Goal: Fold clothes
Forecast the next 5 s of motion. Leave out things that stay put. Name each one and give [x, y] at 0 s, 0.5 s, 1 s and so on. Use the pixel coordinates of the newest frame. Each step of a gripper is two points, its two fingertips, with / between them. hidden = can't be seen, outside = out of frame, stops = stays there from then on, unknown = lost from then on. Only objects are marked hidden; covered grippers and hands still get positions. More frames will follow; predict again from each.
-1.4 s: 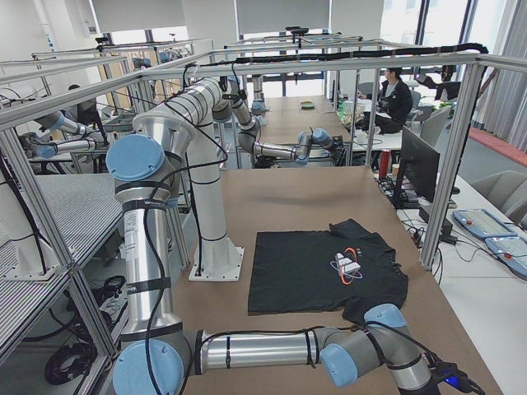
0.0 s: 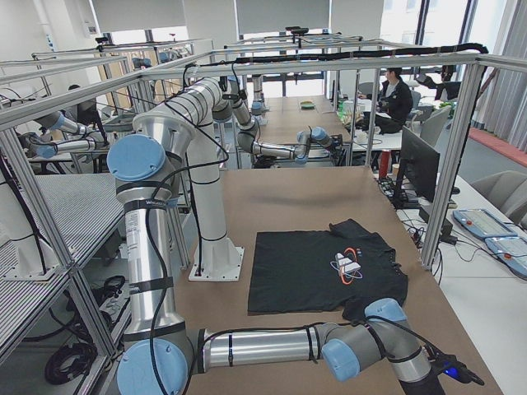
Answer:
left gripper: [339, 167]/[337, 168] [339, 167]/[337, 168] [339, 167]/[337, 168] [339, 167]/[337, 168] [341, 170]/[339, 171] [345, 176]/[342, 177] [348, 183]/[346, 184] [352, 189]/[350, 190] [356, 193]/[354, 195] [358, 197]/[356, 198] [359, 198]/[356, 200]
right gripper: outside outside outside outside outside outside outside [421, 328]/[416, 333] [408, 320]/[403, 324] [398, 321]/[393, 325] [391, 332]/[386, 336]

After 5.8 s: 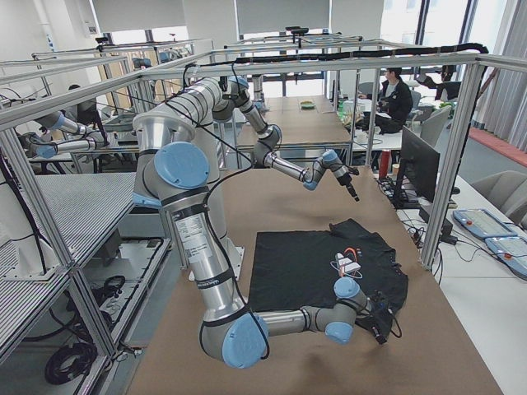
right gripper: [384, 342]/[381, 343] [382, 331]/[380, 332] [381, 310]/[379, 311] [380, 283]/[378, 283] [377, 274]/[376, 275] [374, 274]/[372, 275] [370, 274]/[369, 276] [370, 280]/[368, 281] [373, 289]/[370, 291] [375, 298]/[372, 300] [375, 296]/[371, 299]

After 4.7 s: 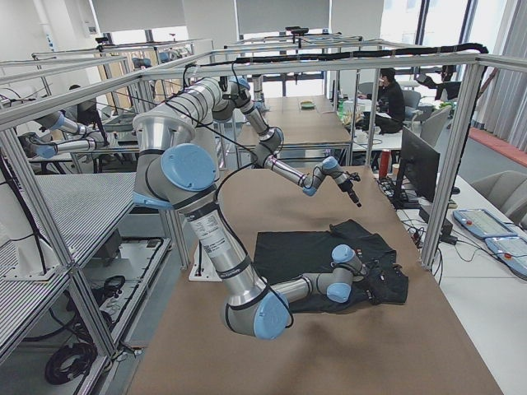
left gripper: [361, 206]/[358, 207] [361, 206]/[358, 207] [361, 206]/[358, 207] [361, 206]/[358, 207] [361, 206]/[359, 207] [361, 206]/[359, 207] [361, 207]/[358, 208] [360, 208]/[357, 210] [357, 213]/[354, 214] [354, 217]/[351, 219] [352, 220]/[350, 221]
right gripper: [376, 302]/[373, 304] [374, 291]/[370, 294] [371, 284]/[366, 288] [367, 278]/[363, 282] [358, 279]/[354, 283] [349, 281]/[345, 284] [358, 278]/[354, 282] [366, 276]/[362, 280] stops

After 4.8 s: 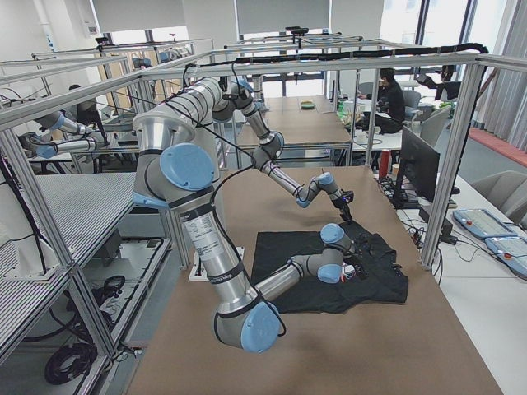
left gripper: [352, 221]/[349, 222] [353, 218]/[351, 219] [357, 223]/[356, 224] [363, 230]/[361, 231] [368, 236]/[366, 237] [365, 229]/[363, 231] [360, 218]/[358, 220] [344, 214]/[341, 216] [321, 215]/[318, 217] [298, 216]/[295, 217] [286, 219]/[283, 220]
right gripper: [366, 276]/[362, 279] [366, 276]/[362, 279] [367, 276]/[363, 280] [367, 277]/[363, 280] [367, 278]/[363, 281] [363, 277]/[358, 280] [356, 275]/[351, 279] [339, 280]/[333, 283] [315, 289]/[309, 292] [291, 298]/[285, 300] [275, 301]/[270, 304]

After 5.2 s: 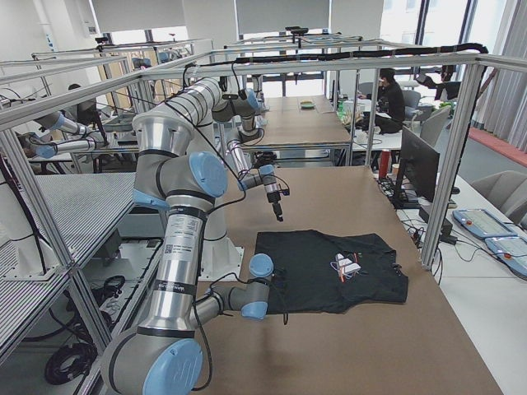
left gripper: [282, 220]/[279, 221] [279, 221]/[276, 223] [276, 222]/[273, 224] [275, 223]/[273, 224] [274, 224]/[271, 226] [271, 226]/[268, 228] [268, 228]/[265, 230] [265, 230]/[263, 231] [264, 228]/[263, 229] [266, 223]/[264, 223] [262, 213]/[260, 214]
right gripper: [270, 302]/[264, 304] [263, 309]/[257, 311] [256, 316]/[251, 317] [256, 313]/[252, 315] [257, 312]/[254, 313] [258, 311]/[255, 312] [259, 310]/[256, 311] [259, 308]/[257, 310] [261, 305]/[258, 306] [264, 300]/[261, 301] [258, 274]/[256, 276]

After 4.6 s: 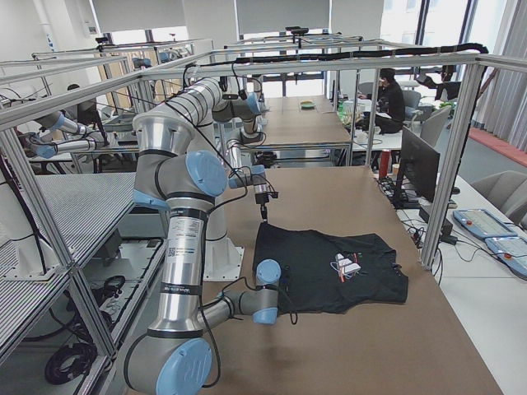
black printed T-shirt: [326, 270] [315, 266] [304, 263] [308, 263] [317, 263] [325, 263] [329, 266] [333, 266] [336, 266] [339, 266] [342, 267]
left gripper: [266, 221]/[264, 222] [261, 211]/[259, 212] [255, 200]/[253, 201] [266, 198]/[264, 199] [284, 196]/[282, 197] [302, 195]/[300, 195] [319, 203]/[317, 204] [329, 207]/[328, 208] [336, 208]/[334, 209] [342, 209]/[340, 209] [347, 208]/[344, 210]
right gripper: [264, 299]/[262, 300] [256, 268]/[254, 269] [248, 237]/[246, 238] [260, 233]/[258, 234] [281, 234]/[279, 235] [302, 235]/[300, 236] [326, 237]/[324, 238] [345, 245]/[342, 247] [360, 257]/[358, 259] [376, 270]/[373, 272] [383, 276]/[380, 279]

